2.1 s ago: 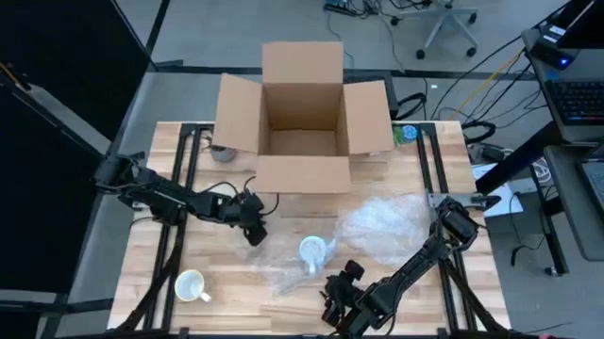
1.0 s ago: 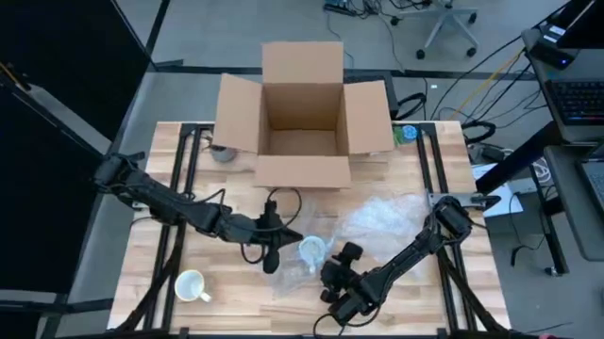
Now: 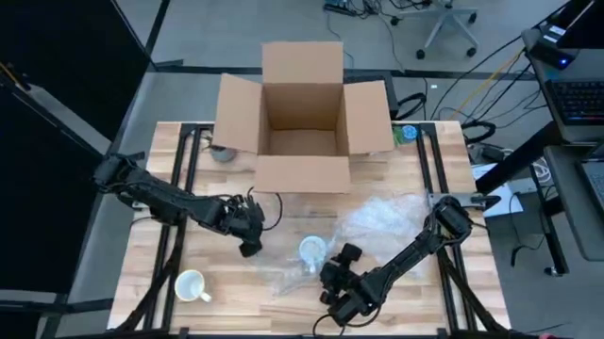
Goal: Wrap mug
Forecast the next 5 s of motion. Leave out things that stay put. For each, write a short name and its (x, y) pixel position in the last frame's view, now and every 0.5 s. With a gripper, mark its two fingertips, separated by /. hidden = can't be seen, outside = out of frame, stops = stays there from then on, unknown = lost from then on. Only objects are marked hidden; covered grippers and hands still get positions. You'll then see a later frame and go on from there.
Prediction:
clear bubble wrap sheet: (293, 250) (291, 250) (293, 250) (300, 248) (306, 247) (306, 250) (304, 253) (304, 254) stops
left gripper: (249, 234)/(253, 223) (247, 233)/(249, 223) (264, 231)/(265, 228) (288, 235)/(289, 232) (306, 240)/(306, 238) (311, 249)/(311, 246) (312, 251)/(312, 248) (312, 252)/(312, 249) (311, 253)/(311, 250) stops
right gripper: (322, 277)/(326, 271) (323, 274)/(325, 271) (322, 273)/(324, 270) (321, 273)/(323, 270) (319, 269)/(321, 266) (315, 264)/(317, 261) (318, 249)/(319, 246) (312, 242)/(313, 239) (307, 242)/(308, 239) (307, 249)/(308, 246) (308, 250)/(309, 248)

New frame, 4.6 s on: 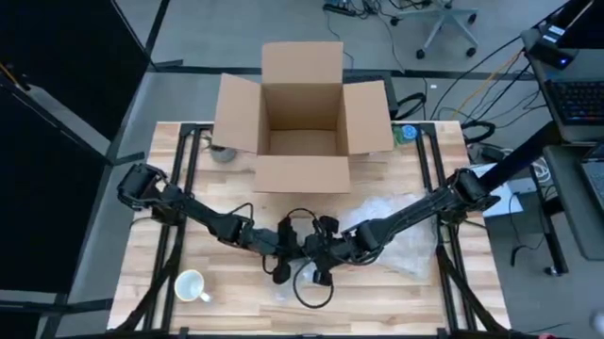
left gripper: (309, 254)/(309, 251) (307, 251)/(307, 249) (279, 247)/(279, 244) (293, 248)/(293, 245) (300, 250)/(300, 247) stops
right gripper: (307, 250)/(308, 248) (309, 250)/(310, 248) (309, 250)/(310, 248) (309, 250)/(310, 248) (312, 249)/(312, 244) (315, 247)/(316, 239) (314, 239)/(315, 232) (313, 231)/(313, 226) (311, 230)/(312, 226) (310, 251)/(311, 248) (306, 250)/(307, 248)

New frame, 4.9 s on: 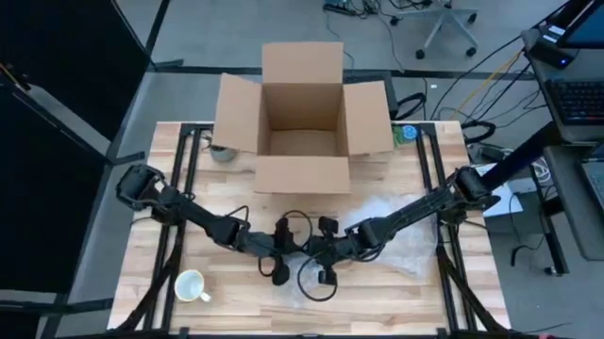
clear bubble wrap sheet: (307, 264) (306, 264) (310, 265) (313, 265) (314, 265) (314, 265) (314, 265) (315, 265) (317, 265) stops
left gripper: (304, 251)/(304, 249) (290, 252)/(290, 250) (306, 257)/(306, 254) (316, 255)/(316, 252) (316, 255)/(316, 252) (315, 255)/(315, 252) (316, 255)/(316, 252) (316, 256)/(316, 253) (317, 257)/(317, 255) stops
right gripper: (306, 250)/(307, 248) (309, 250)/(310, 248) (309, 250)/(310, 248) (311, 250)/(311, 247) (311, 251)/(312, 247) (312, 251)/(313, 247) (312, 250)/(313, 246) (320, 246)/(321, 239) (326, 245)/(327, 236) (329, 250)/(330, 242) (331, 256)/(332, 247)

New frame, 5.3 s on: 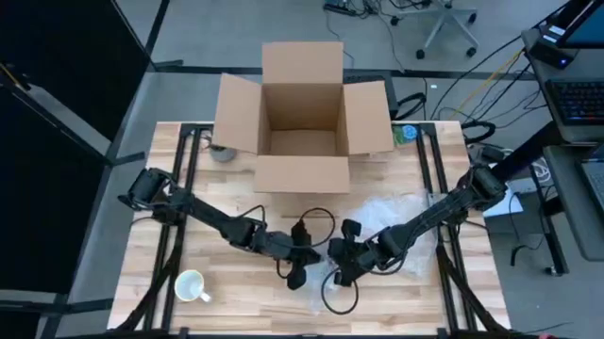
left gripper: (323, 259)/(323, 256) (322, 256)/(322, 253) (321, 254)/(321, 251) (321, 254)/(321, 251) (322, 255)/(322, 252) (321, 255)/(321, 252) (316, 256)/(316, 253) (310, 264)/(310, 261) (307, 268)/(307, 265) stops
right gripper: (332, 259)/(333, 250) (334, 256)/(335, 250) (333, 247)/(334, 243) (322, 251)/(323, 248) (318, 259)/(318, 256) (323, 257)/(324, 254) (320, 254)/(320, 251) stops

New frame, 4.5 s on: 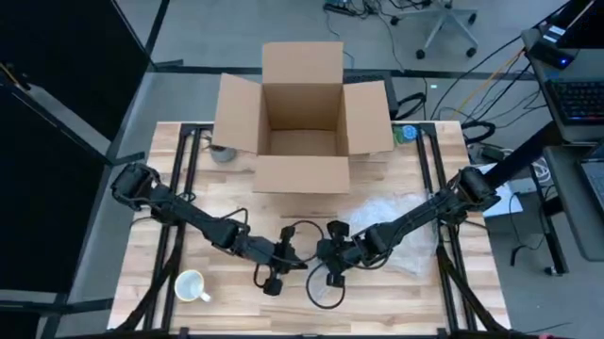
right gripper: (318, 253)/(319, 250) (317, 254)/(318, 251) (316, 254)/(317, 251) (315, 254)/(316, 251) (315, 254)/(316, 251) (320, 252)/(321, 249) (333, 239)/(334, 233) (321, 248)/(322, 240) (327, 242)/(327, 234) (325, 249)/(325, 241) (323, 256)/(323, 248)

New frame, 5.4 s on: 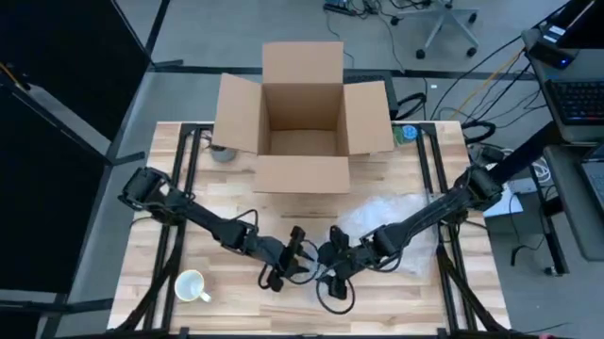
right gripper: (322, 262)/(322, 254) (313, 257)/(314, 253) (311, 255)/(311, 251) (322, 257)/(323, 246) (333, 258)/(335, 240) (334, 263)/(335, 247) (332, 264)/(333, 250) (327, 260)/(328, 245) (324, 254)/(325, 240) (324, 252)/(325, 238) (324, 249)/(325, 236)

